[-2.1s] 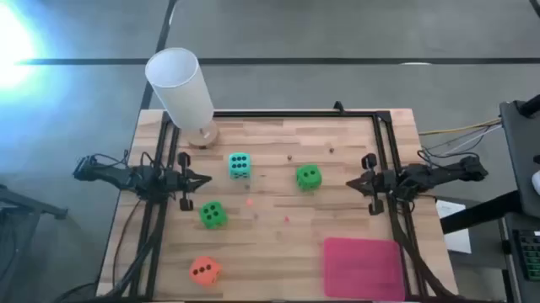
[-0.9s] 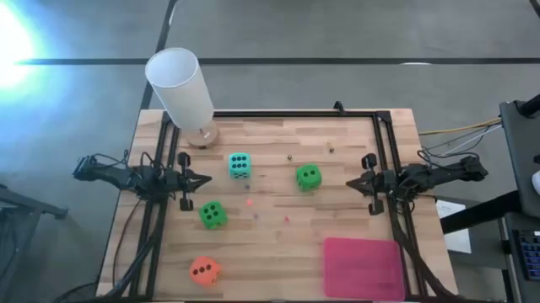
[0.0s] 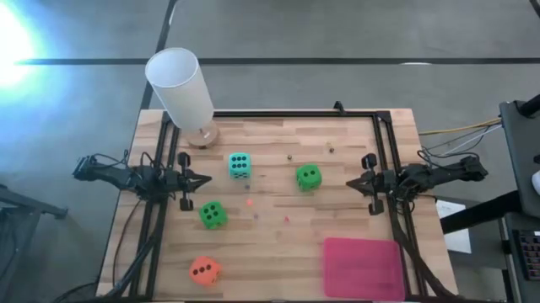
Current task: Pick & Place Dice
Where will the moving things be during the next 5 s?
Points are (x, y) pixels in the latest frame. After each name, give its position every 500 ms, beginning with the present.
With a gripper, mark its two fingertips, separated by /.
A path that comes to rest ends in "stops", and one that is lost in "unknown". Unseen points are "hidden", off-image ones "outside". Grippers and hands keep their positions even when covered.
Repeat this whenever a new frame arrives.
robot's right gripper: (346, 184)/(346, 184) (346, 184)/(346, 184) (346, 184)/(346, 184) (356, 176)/(356, 176) (353, 176)/(353, 176) (334, 184)/(334, 184) (324, 191)/(324, 191) (320, 194)/(320, 194) (315, 198)/(314, 194) (313, 199)/(311, 190) (312, 199)/(310, 188)

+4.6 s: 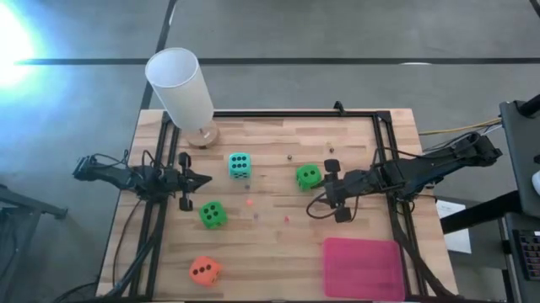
robot's right gripper: (313, 200)/(311, 190) (312, 199)/(310, 188) (309, 189)/(309, 178) (307, 187)/(306, 177) (309, 185)/(307, 169) (310, 187)/(306, 166) (310, 185)/(306, 165) (311, 185)/(306, 165) (311, 188)/(307, 169) (311, 190)/(306, 171) (311, 191)/(306, 174)

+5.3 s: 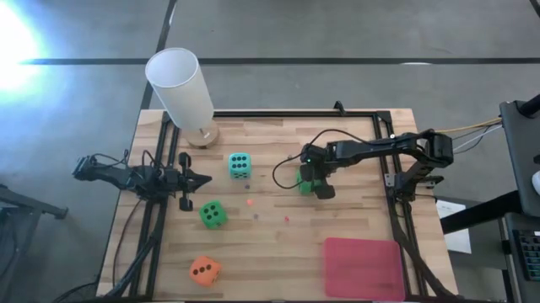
large green die: (310, 181) (310, 181) (310, 181) (310, 181) (310, 181) (310, 182) (323, 192) (341, 219) (356, 241) (369, 254) (374, 259)
robot's right gripper: (311, 191)/(306, 174) (311, 191)/(307, 174) (311, 191)/(307, 174) (312, 191)/(307, 174) (311, 191)/(307, 174) (312, 191)/(307, 174) (326, 200)/(324, 180) (346, 234)/(343, 212) (360, 257)/(360, 235) (371, 267)/(374, 244) (377, 272)/(379, 250)

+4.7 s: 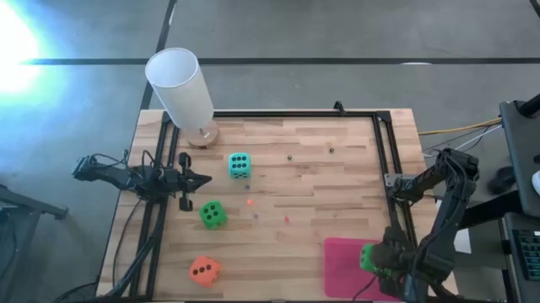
robot's right gripper: (375, 272)/(378, 249) (376, 274)/(378, 252) (375, 274)/(378, 252) (375, 273)/(378, 249) (375, 273)/(378, 248) (376, 270)/(379, 245) (375, 268)/(379, 243) (372, 272)/(375, 246) (367, 286)/(369, 260) (372, 280)/(376, 254) (376, 272)/(380, 247)

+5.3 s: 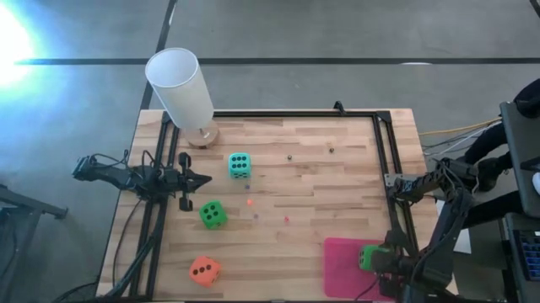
robot's left gripper: (212, 178)/(212, 179) (212, 178)/(212, 179) (212, 178)/(212, 179) (212, 178)/(212, 179) (212, 178)/(212, 179) (212, 178)/(212, 179) (212, 179)/(212, 180) (216, 178)/(216, 179) (221, 171)/(222, 172) (221, 162)/(221, 163) (221, 164)/(222, 165)
robot's right gripper: (377, 273)/(380, 248) (365, 266)/(368, 240) (345, 244)/(353, 220) (327, 213)/(339, 191) (307, 202)/(317, 181) (295, 205)/(302, 183) (291, 214)/(295, 191) stops

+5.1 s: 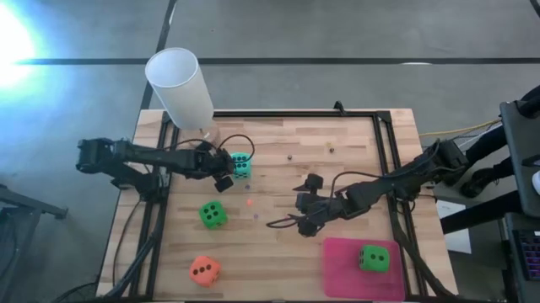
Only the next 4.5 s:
large turquoise die: (240, 166) (245, 165) (251, 165) (257, 165) (266, 167) (270, 169) (271, 169) (272, 170) (283, 172) (286, 173)
robot's left gripper: (222, 164)/(222, 165) (234, 167)/(234, 168) (241, 170)/(242, 170) (240, 159)/(241, 160) (252, 165)/(253, 166) (253, 168)/(254, 169) (250, 158)/(250, 159) (259, 166)/(260, 167) (273, 175)/(273, 176) (273, 178)/(274, 179)

